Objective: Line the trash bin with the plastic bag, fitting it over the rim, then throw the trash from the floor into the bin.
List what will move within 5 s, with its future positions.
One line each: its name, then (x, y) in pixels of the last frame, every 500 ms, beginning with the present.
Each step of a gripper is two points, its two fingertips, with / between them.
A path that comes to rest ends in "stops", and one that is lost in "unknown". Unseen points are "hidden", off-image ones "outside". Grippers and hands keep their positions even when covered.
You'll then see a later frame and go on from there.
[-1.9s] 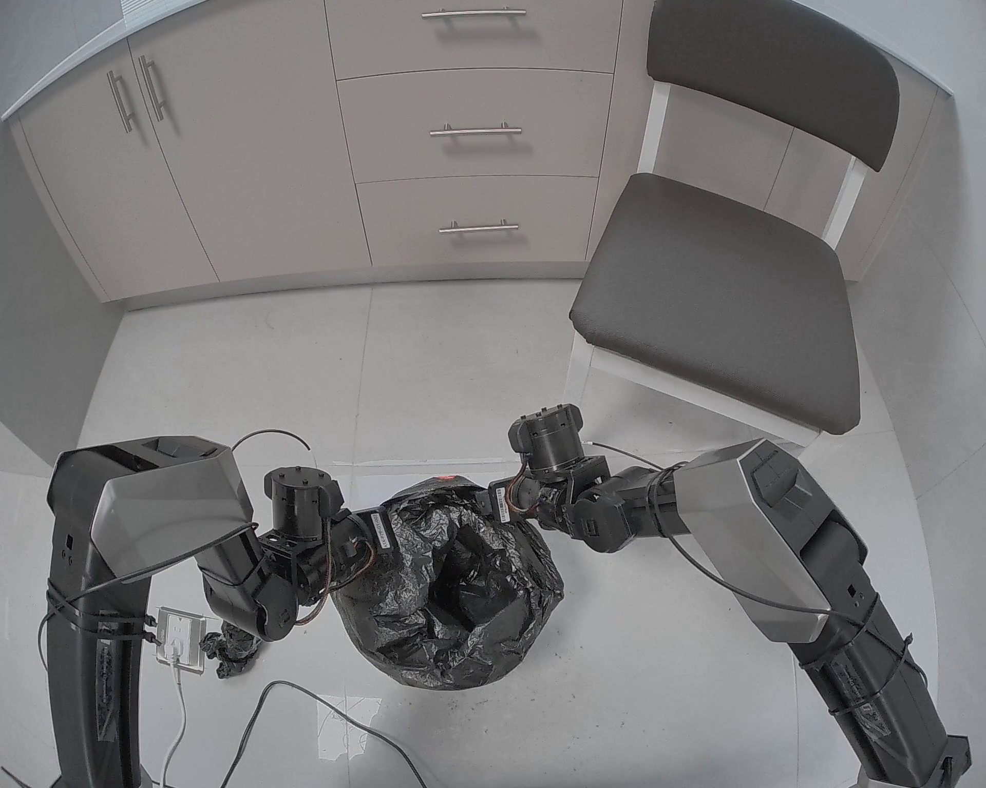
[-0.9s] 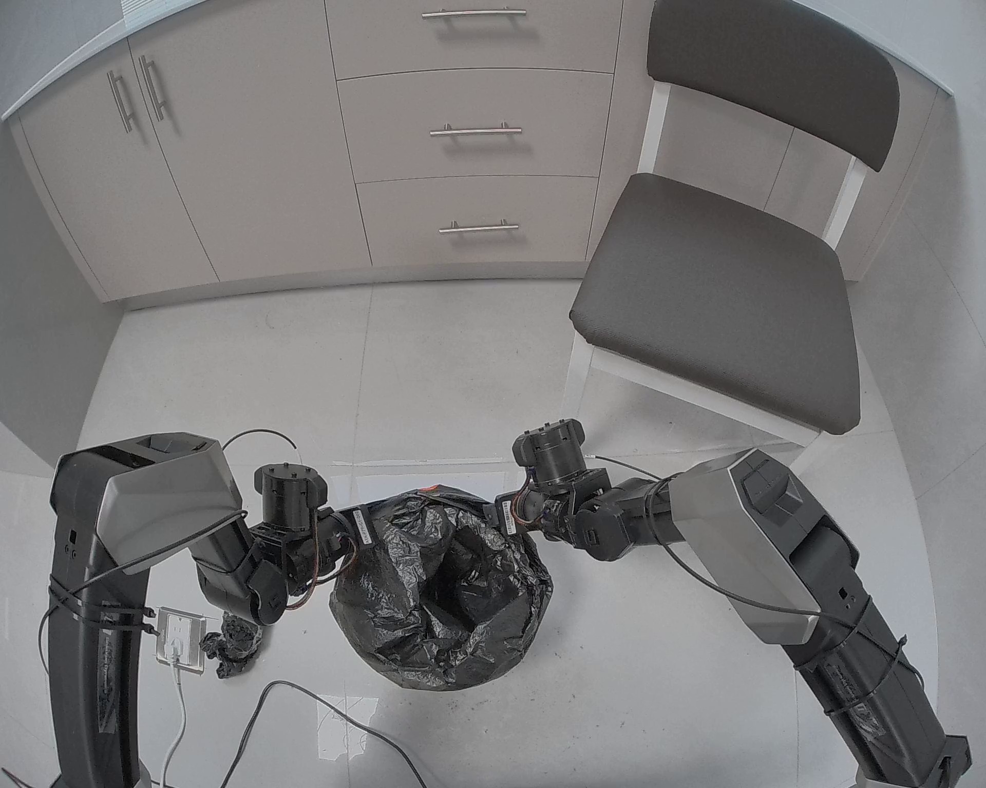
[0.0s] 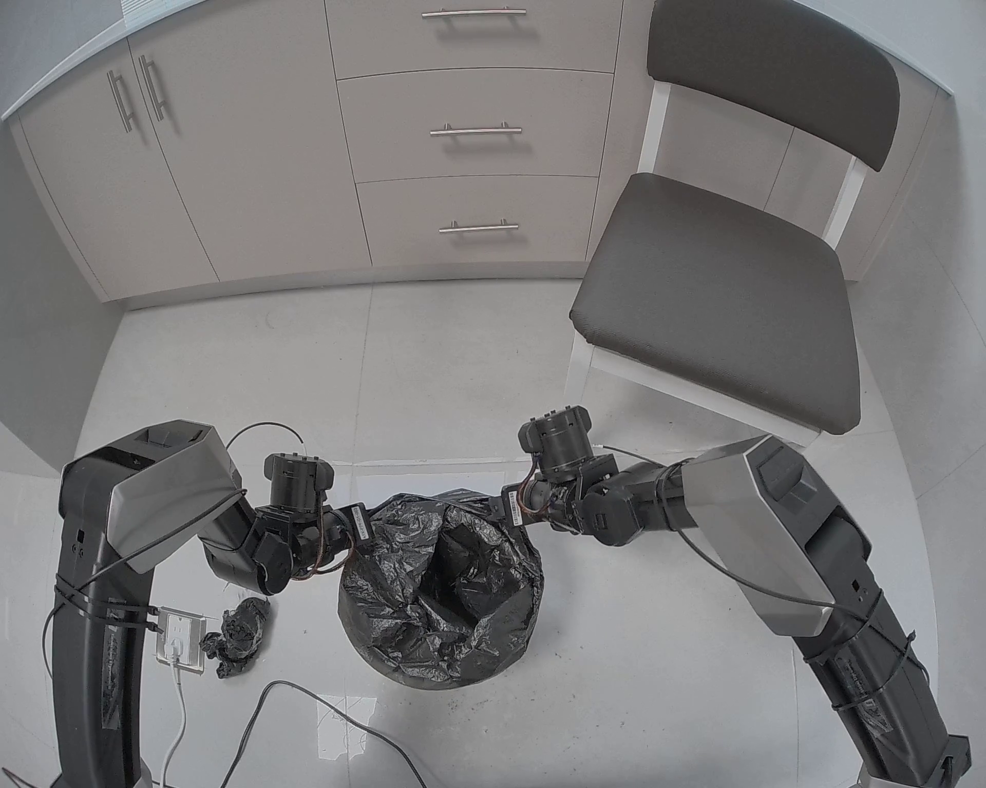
black plastic bag: (441, 589) (441, 585) (440, 581) (442, 583) (445, 586) (448, 589) (452, 592) (449, 585) (446, 577) (437, 564) (428, 557)
round trash bin: (441, 593) (441, 591) (441, 589) (441, 588) (442, 588) (445, 591) (449, 594) (446, 589) (442, 582) (434, 569) (426, 561)
robot's left gripper: (357, 524)/(360, 523) (353, 516)/(355, 515) (354, 503)/(357, 502) (353, 504)/(362, 498) (321, 510)/(380, 488) (370, 533)/(438, 534) (350, 548)/(418, 555) (329, 533)/(397, 537) (329, 524)/(397, 523) (324, 516)/(390, 512) (324, 512)/(390, 506)
robot's right gripper: (495, 498)/(561, 483) (481, 477)/(556, 463) (501, 415)/(592, 409) (520, 350)/(616, 354) (521, 341)/(618, 347) (514, 323)/(612, 332) (505, 302)/(602, 315) (510, 363)/(605, 366) (510, 443)/(601, 441) (500, 530)/(588, 524) (461, 553)/(546, 544)

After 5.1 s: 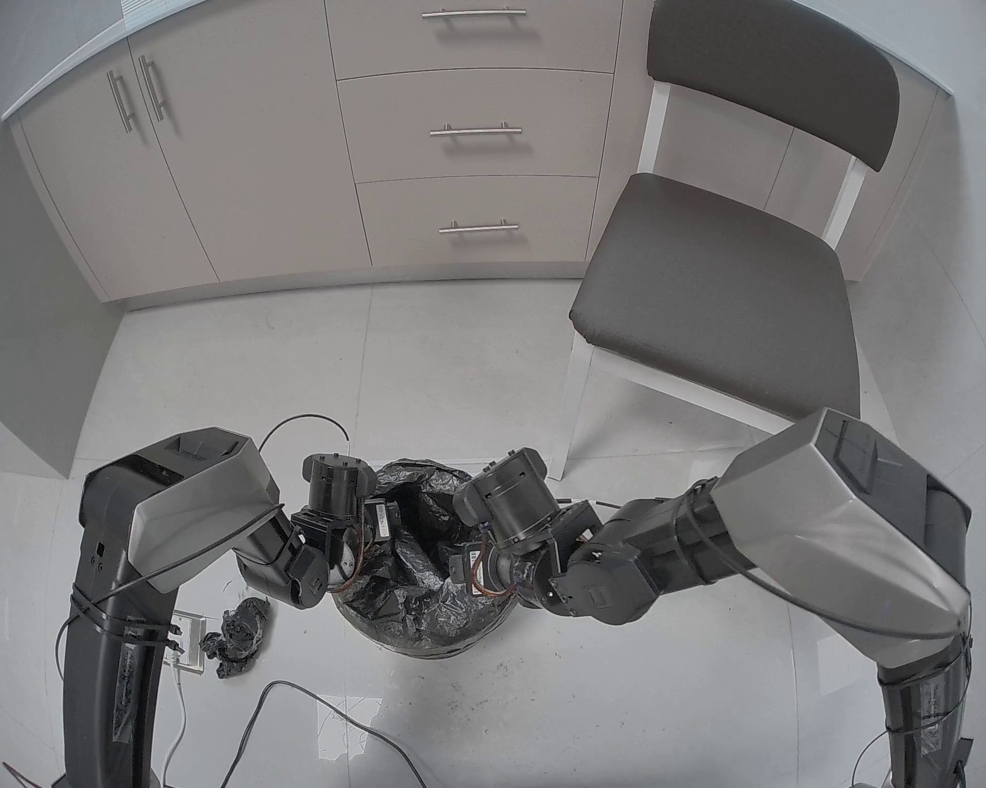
robot's left gripper: (325, 510)/(390, 504) (320, 508)/(385, 500) (316, 508)/(380, 500) (315, 509)/(379, 500) (312, 510)/(376, 501) (312, 509)/(376, 501) (323, 527)/(389, 522) (313, 548)/(379, 546) (310, 553)/(374, 556) (305, 538)/(370, 536) (286, 505)/(356, 497)
robot's right gripper: (458, 558)/(542, 549) (449, 575)/(528, 564) (452, 602)/(528, 587) (466, 604)/(538, 589) (468, 601)/(540, 587) (446, 565)/(524, 553) (465, 561)/(539, 551) (471, 566)/(544, 556) (479, 562)/(551, 554) (469, 537)/(545, 530) (456, 540)/(550, 527)

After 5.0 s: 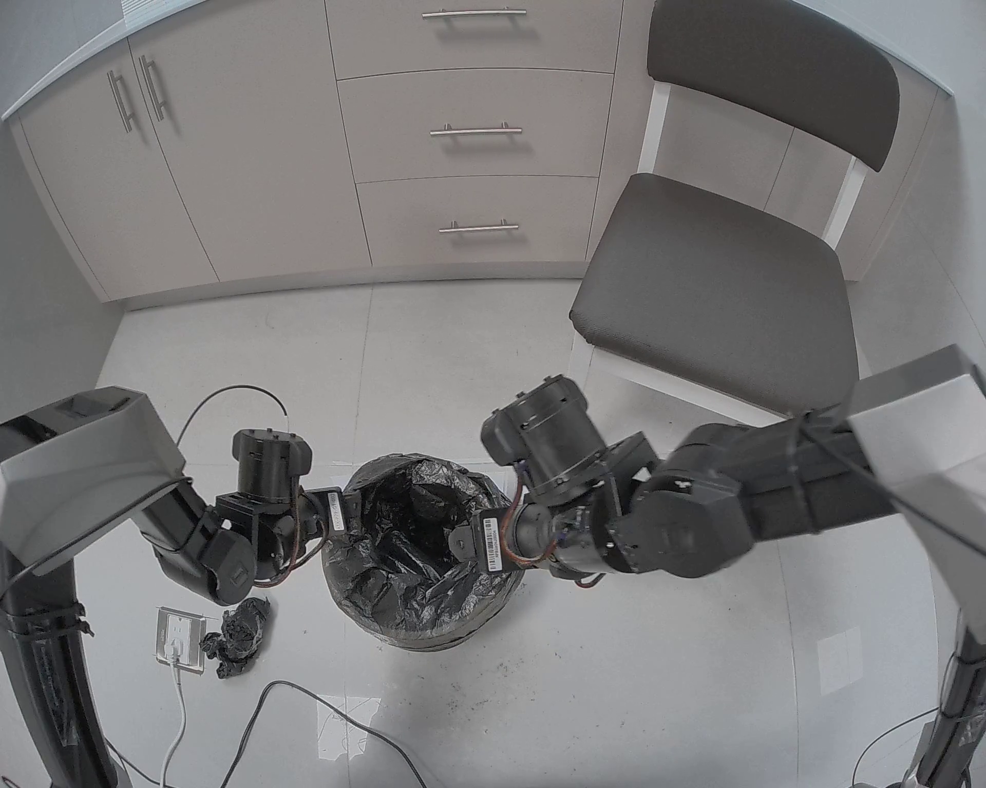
crumpled black and white trash: (237, 631) (237, 631) (237, 631) (237, 631) (237, 631) (237, 631) (237, 631) (237, 631) (237, 631) (235, 641) (224, 672)
robot's left gripper: (286, 505)/(356, 497) (259, 505)/(329, 494) (307, 487)/(377, 477) (241, 506)/(305, 494) (203, 476)/(258, 461) (201, 453)/(252, 439) (211, 446)/(259, 435) (227, 496)/(273, 486) (240, 546)/(286, 552) (250, 577)/(295, 591) (240, 640)/(284, 650)
robot's right gripper: (456, 540)/(550, 527) (485, 489)/(574, 496) (526, 467)/(602, 484) (535, 471)/(604, 491) (531, 474)/(595, 491) (527, 513)/(588, 524) (529, 530)/(589, 540) (532, 538)/(591, 548) (534, 542)/(593, 552) stops

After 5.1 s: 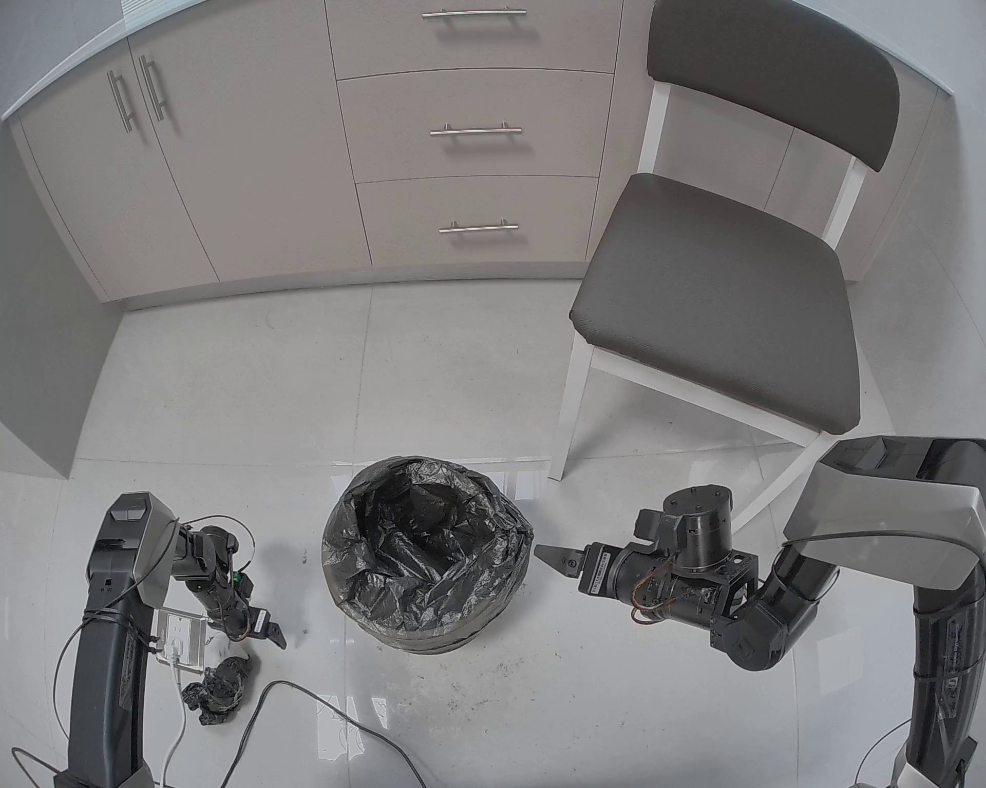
crumpled black and white trash: (220, 680) (220, 680) (220, 680) (220, 680) (220, 680) (222, 684) (226, 693) (270, 740) (306, 714) (330, 638) (349, 586)
robot's left gripper: (239, 639)/(284, 648) (231, 614)/(277, 626) (215, 615)/(260, 630) (207, 635)/(252, 650) (203, 639)/(248, 653) (220, 649)/(236, 654) (233, 656)/(235, 656) (264, 702)/(266, 701) (277, 682)/(279, 680) (284, 606)/(287, 603) (299, 548)/(302, 544)
robot's right gripper: (539, 548)/(597, 559) (540, 551)/(598, 562) (541, 552)/(598, 563) (542, 555)/(599, 566) (543, 556)/(599, 567) (544, 553)/(601, 565) (544, 550)/(600, 563) (544, 551)/(600, 563) (544, 554)/(600, 566) (547, 559)/(604, 569) (556, 558)/(611, 569)

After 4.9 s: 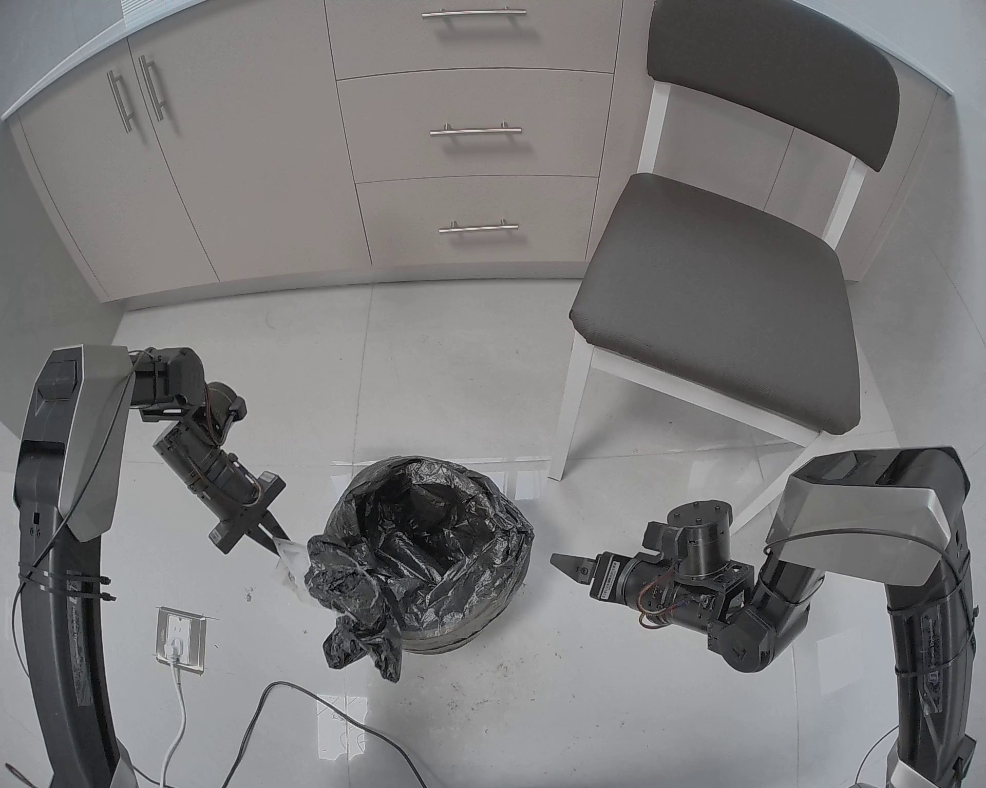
crumpled black and white trash: (345, 599) (365, 537) (379, 505) (383, 516) (387, 528) (396, 526) (397, 526) (397, 526) (397, 526) (399, 531) (407, 547)
robot's left gripper: (295, 561)/(298, 558) (314, 503)/(316, 499) (323, 459)/(324, 455) (323, 448)/(324, 443) (334, 472)/(352, 425) (359, 505)/(399, 430) (338, 529)/(406, 491) (334, 518)/(410, 499) (364, 502)/(367, 502) (370, 495)/(373, 494) (384, 520)/(387, 519)

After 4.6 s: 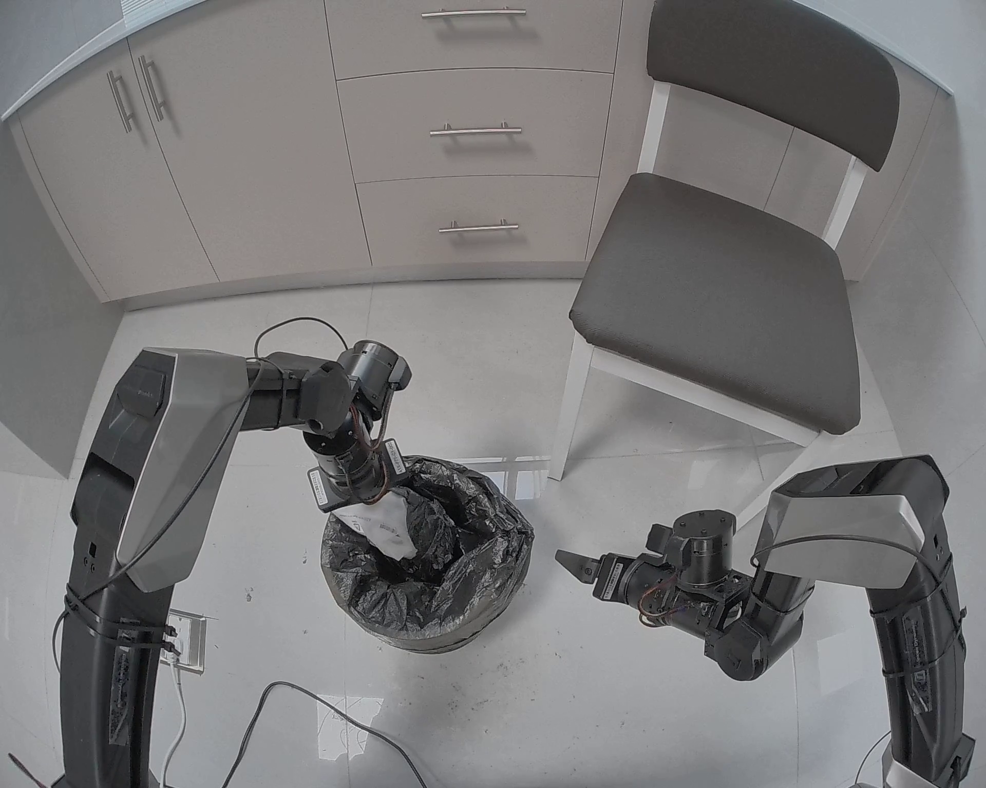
crumpled black and white trash: (399, 533) (409, 550) (417, 565) (414, 566) (410, 568) (400, 574) stops
robot's left gripper: (371, 501)/(374, 500) (388, 526)/(391, 524) (402, 548)/(405, 547) (433, 523)/(436, 523) (448, 548)/(451, 548) (425, 586)/(428, 585) (434, 553)/(437, 552) (424, 552)/(428, 552) (297, 552)/(301, 553) (144, 479)/(149, 480) outside
robot's right gripper: (560, 553)/(613, 562) (561, 551)/(614, 560) (563, 546)/(615, 556) (563, 549)/(615, 559) (563, 551)/(615, 560) (563, 548)/(615, 558) (564, 548)/(615, 558) (570, 548)/(623, 555) (626, 488)/(684, 500) (757, 461)/(816, 470) outside

